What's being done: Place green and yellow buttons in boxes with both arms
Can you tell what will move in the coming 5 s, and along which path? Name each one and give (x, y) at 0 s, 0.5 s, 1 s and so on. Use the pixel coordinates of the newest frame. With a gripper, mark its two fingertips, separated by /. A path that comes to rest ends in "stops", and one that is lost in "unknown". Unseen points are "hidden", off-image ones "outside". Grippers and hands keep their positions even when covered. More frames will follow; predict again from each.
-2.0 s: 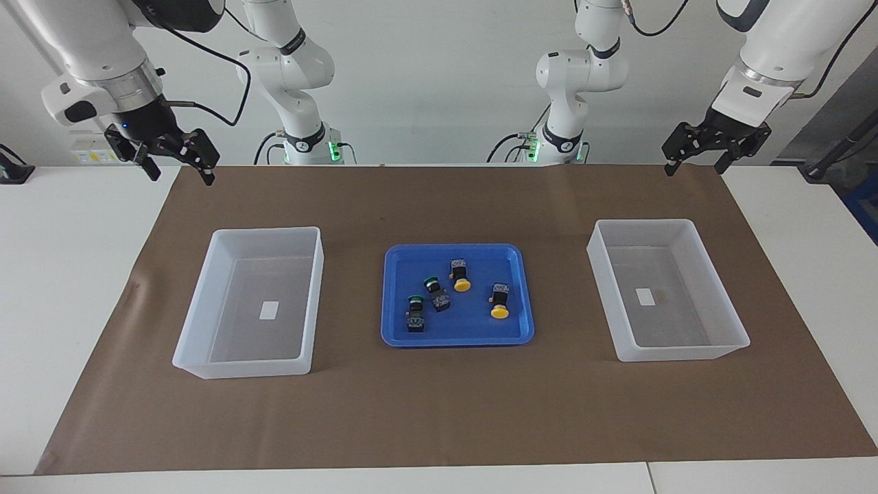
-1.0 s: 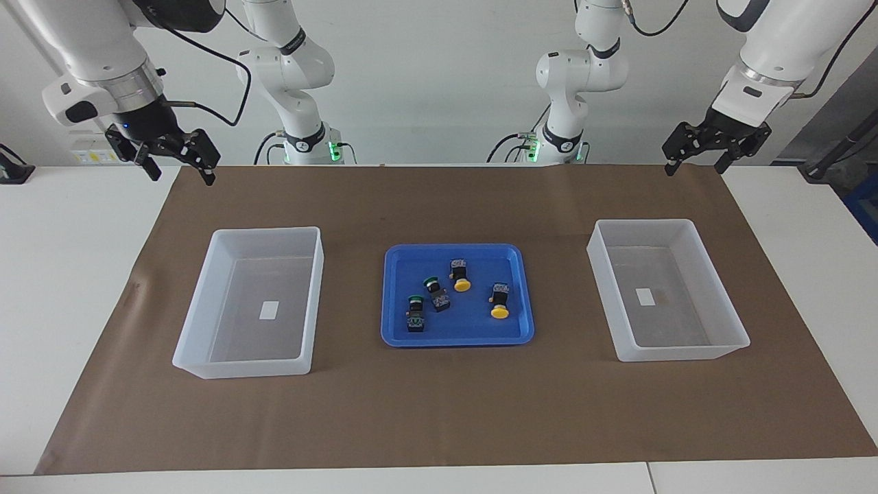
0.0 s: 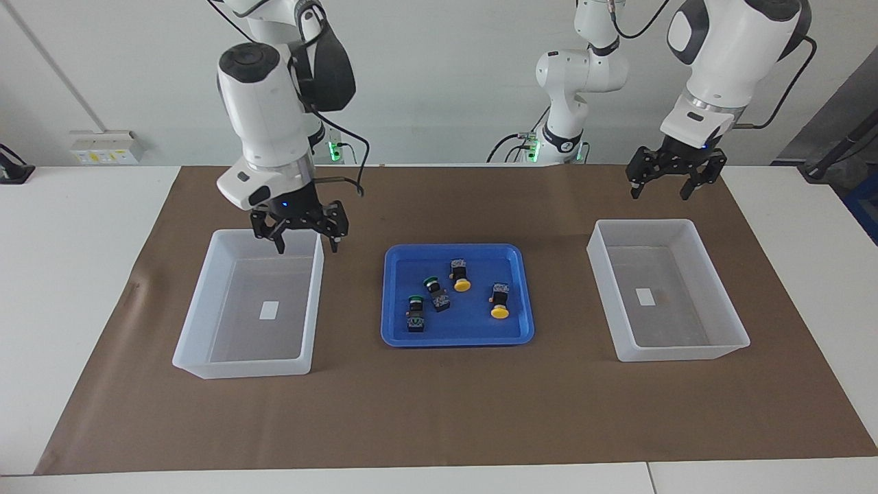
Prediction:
green push button: (416, 314) (416, 314) (416, 314) (416, 314) (416, 314) (415, 314) (412, 313) (339, 304) (264, 311) (245, 328) (245, 332)
yellow push button: (499, 302) (499, 302) (499, 302) (499, 302) (499, 302) (499, 302) (499, 303) (549, 298) (633, 296) (676, 299) (660, 305)
robot's left gripper: (639, 194)/(685, 195) (582, 218)/(625, 220) (516, 255)/(556, 258) (502, 279)/(540, 283) (483, 287)/(520, 291) (482, 292)/(512, 294) (492, 298)/(508, 299) (544, 286)/(562, 286) (624, 289)/(642, 288) (662, 286)/(680, 285) (640, 301)/(657, 301)
robot's right gripper: (284, 250)/(332, 249) (357, 304)/(401, 302) (387, 315)/(428, 314) (392, 318)/(430, 316) (400, 320)/(433, 318) (403, 324)/(425, 322) (400, 316)/(417, 316) (308, 299)/(328, 299) (238, 320)/(257, 319) (237, 339)/(256, 337) (227, 336)/(264, 332)

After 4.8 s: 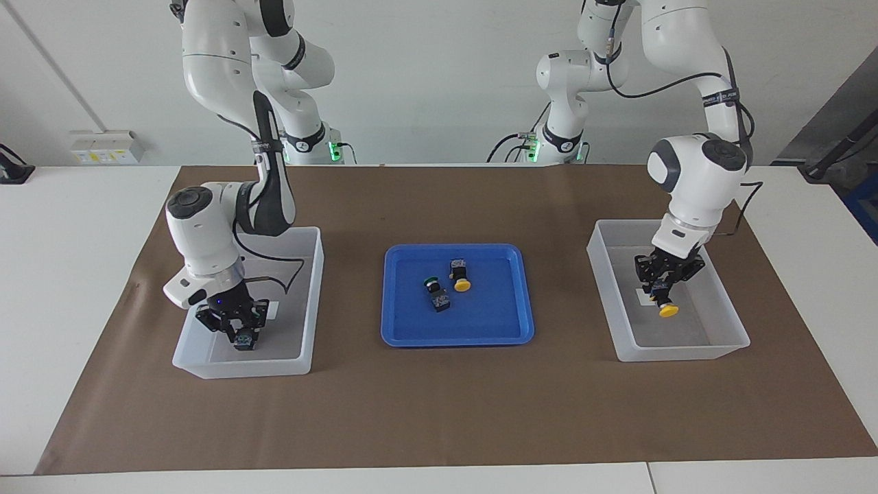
green push button: (438, 294) (438, 294) (438, 294) (438, 294) (438, 294) (436, 294) (422, 296) (337, 302) (299, 307) (272, 309) (273, 287)
yellow push button: (664, 301) (654, 313) (645, 321) stops
robot's left gripper: (644, 296)/(661, 295) (630, 311)/(647, 311) (629, 314)/(661, 314) (629, 296)/(671, 297) (612, 259)/(656, 262) (562, 249)/(604, 251) (523, 248)/(563, 249) (485, 245)/(523, 248) (456, 253)/(492, 254) (443, 273)/(476, 271) (456, 275)/(471, 274)
robot's right gripper: (233, 339)/(258, 337) (239, 312)/(285, 305) (358, 290)/(400, 278) (421, 299)/(457, 285) (422, 302)/(456, 288) (421, 303)/(450, 291) (425, 305)/(440, 299) (333, 304)/(353, 300) (264, 310)/(283, 307) (271, 287)/(288, 285) (265, 290)/(285, 286)

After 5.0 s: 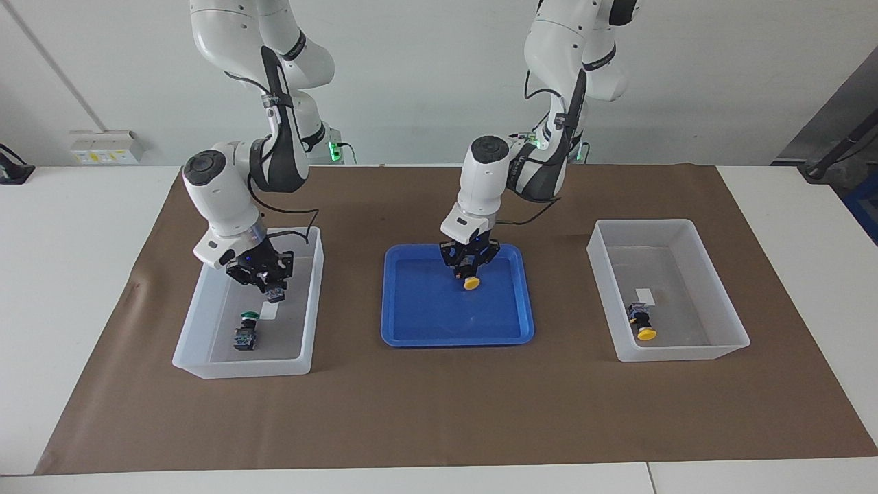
yellow push button: (469, 274) (518, 268) (621, 281) (677, 305) (677, 322) (669, 329) stops
robot's left gripper: (457, 275)/(473, 273) (523, 267)/(539, 265) (620, 285)/(639, 284) (669, 302)/(688, 302) (667, 321)/(686, 322) (656, 317)/(697, 320) (660, 279)/(704, 283) (622, 233)/(665, 233) (639, 197)/(686, 195) (654, 195)/(703, 197) (666, 195)/(715, 196)
robot's right gripper: (264, 290)/(286, 286) (247, 292)/(287, 290) (218, 259)/(260, 262) (199, 213)/(242, 217) (156, 192)/(202, 195) (149, 174)/(198, 179) (162, 180)/(212, 184) (170, 180)/(221, 183) stops

